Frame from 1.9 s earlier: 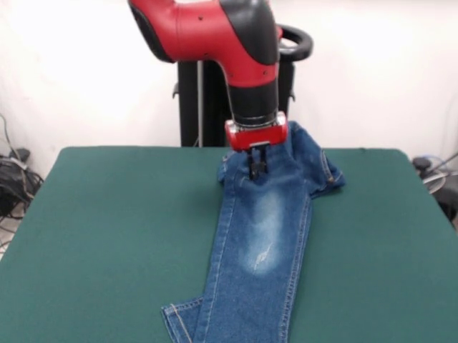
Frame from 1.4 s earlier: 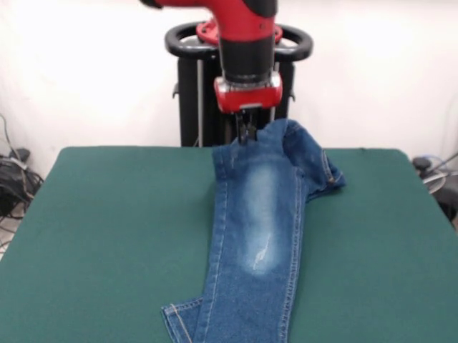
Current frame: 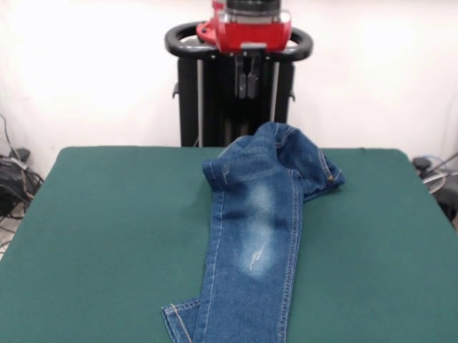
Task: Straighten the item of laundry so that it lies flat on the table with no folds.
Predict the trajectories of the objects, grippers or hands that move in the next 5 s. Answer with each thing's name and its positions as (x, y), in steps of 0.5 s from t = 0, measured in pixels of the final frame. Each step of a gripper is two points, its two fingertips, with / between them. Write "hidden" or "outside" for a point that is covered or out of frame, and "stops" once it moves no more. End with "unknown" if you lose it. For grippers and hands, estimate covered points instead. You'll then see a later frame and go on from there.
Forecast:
gripper: (251, 97)/(251, 97) (255, 154)/(255, 154) (248, 176)/(248, 176) (245, 184)/(223, 186) (232, 184)/(209, 187) (207, 186)/(185, 187) (206, 192)/(184, 195) (240, 188)/(220, 194) (258, 180)/(238, 187) (259, 170)/(239, 177) (245, 155)/(225, 163)

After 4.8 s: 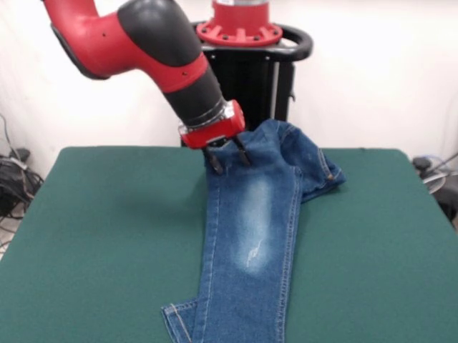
gripper: (250, 162)/(230, 170) (240, 148)/(220, 156) (239, 151)/(219, 159) (238, 167)/(218, 175) (227, 174)/(208, 182) (217, 173)/(198, 181) (218, 169)/(199, 177) (218, 149)/(200, 158) (225, 144)/(207, 154) (240, 147)/(223, 157) (245, 152)/(230, 163)

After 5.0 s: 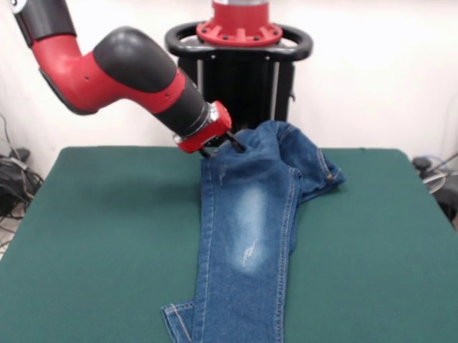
gripper: (245, 152)/(230, 163) (235, 159)/(219, 169) (228, 163)/(211, 174) (228, 165)/(211, 175) (228, 166)/(212, 176) (228, 179)/(211, 189) (229, 184)/(212, 194) (230, 184)/(213, 194) (238, 185)/(222, 196) (243, 185)/(226, 196) (239, 191)/(239, 191)

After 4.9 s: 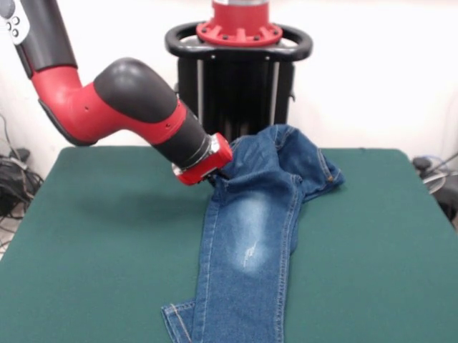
blue jeans: (255, 232) (255, 232) (251, 228) (240, 216) (231, 199) (229, 182) (244, 167) (263, 164) (294, 170) (324, 179) (349, 190)
gripper: (239, 191)/(239, 191) (239, 191)/(239, 191) (230, 164)/(230, 164) (221, 119)/(221, 119) (216, 88)/(216, 88) (210, 65)/(210, 65) (238, 31)/(238, 31) (277, 26)/(277, 26) (315, 44)/(315, 44) (375, 46)/(375, 46) (403, 77)/(403, 77)

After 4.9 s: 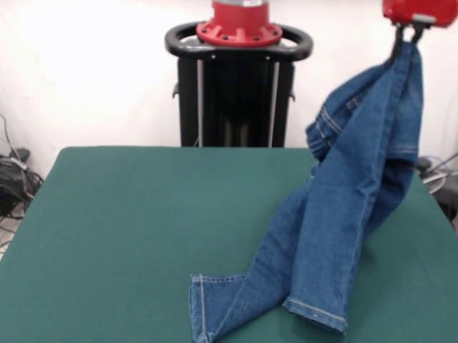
blue jeans: (345, 190) (365, 189) (397, 182) (408, 171) (317, 182) (232, 214) (207, 219) (142, 202) (79, 210) (35, 215) (14, 241)
gripper: (403, 75)/(403, 75) (424, 87)/(424, 87) outside (439, 22)/(439, 22) (248, 64)/(248, 64) (160, 117)/(160, 117) (135, 111)/(135, 111) (66, 60)/(66, 60) outside outside outside

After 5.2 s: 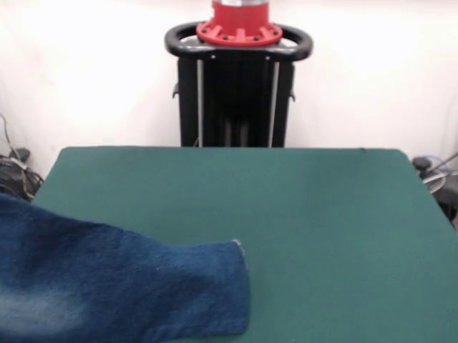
blue jeans: (7, 254) (7, 264) (14, 189) (19, 110) (63, 59) (128, 50) (205, 104) (253, 161) (320, 164) (341, 222) (233, 275)
gripper: outside outside outside outside outside outside outside outside outside outside (287, 42)/(287, 42)

